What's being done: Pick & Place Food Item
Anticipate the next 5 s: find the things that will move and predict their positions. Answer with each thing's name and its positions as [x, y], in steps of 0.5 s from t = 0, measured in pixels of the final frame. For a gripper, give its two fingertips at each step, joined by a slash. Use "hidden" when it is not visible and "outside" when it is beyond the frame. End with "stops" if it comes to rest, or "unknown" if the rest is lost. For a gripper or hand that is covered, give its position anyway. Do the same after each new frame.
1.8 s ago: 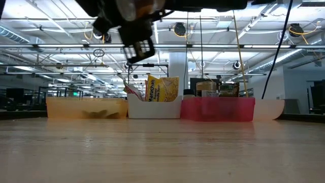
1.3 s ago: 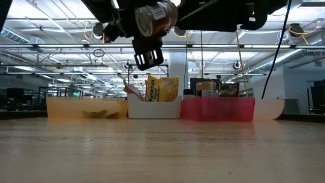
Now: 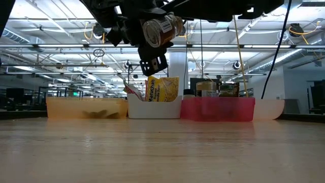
clear spice jar: [162, 31] [162, 29] [161, 28] [160, 24] [160, 19] [156, 34] [160, 29] [164, 26] [163, 30] [165, 38] [167, 48]
robot's left gripper: [170, 43]/[163, 17] [170, 42]/[163, 16] [167, 38]/[159, 11] [165, 32]/[156, 5] [167, 25]/outside [161, 47]/[155, 21] [166, 44]/[159, 18] [169, 41]/[162, 15] [169, 41]/[162, 16] [172, 46]/[158, 1] [145, 50]/[131, 20]
robot's right gripper: [176, 20]/[161, 20] [173, 21]/[162, 22] [177, 30]/[166, 29] [178, 39]/[165, 37] [176, 47]/[164, 43] [172, 38]/[162, 34] [172, 29]/[161, 25] [171, 29]/[161, 26] [169, 31]/[162, 29] [170, 35]/[163, 33] [172, 49]/[166, 46]

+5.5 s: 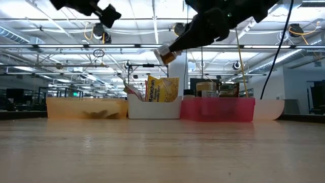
clear spice jar: [168, 52] [185, 45] [190, 56] [191, 72] [192, 89] hidden hidden hidden hidden hidden hidden
robot's left gripper: [124, 16]/outside [119, 33]/[101, 16] [121, 37]/[106, 24] [120, 40]/[106, 25] [120, 42]/[104, 28] [119, 42]/[104, 28] [119, 44]/[104, 30] [119, 44]/[104, 30] [120, 49]/[106, 35] [123, 51]/[110, 38] [109, 37]/[102, 24]
robot's right gripper: [172, 55]/[169, 55] [186, 45]/[186, 46] [190, 51]/[191, 53] [191, 74]/[191, 74] [194, 86]/[195, 88] [193, 91]/[195, 93] [195, 102]/[198, 103] [194, 105]/[197, 105] [195, 108]/[198, 108] [194, 107]/[199, 107] [196, 73]/[199, 76]

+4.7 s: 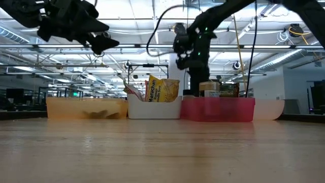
robot's left gripper: [121, 45]/[109, 31] [97, 29]/[91, 17] [89, 36]/[87, 26] [89, 41]/[88, 36] [89, 46]/[88, 42] [88, 52]/[88, 48] [85, 61]/[88, 58] [85, 54]/[86, 50] [83, 62]/[86, 59] [83, 64]/[86, 62] [82, 64]/[86, 62]
robot's right gripper: [196, 98]/[200, 99] [191, 60]/[194, 62] [202, 40]/[202, 42] [219, 40]/[219, 40] [235, 47]/[235, 47] [238, 54]/[238, 54] [238, 54]/[238, 54] [238, 56]/[238, 56] [238, 57]/[238, 57] [239, 66]/[239, 66] [245, 75]/[245, 75]

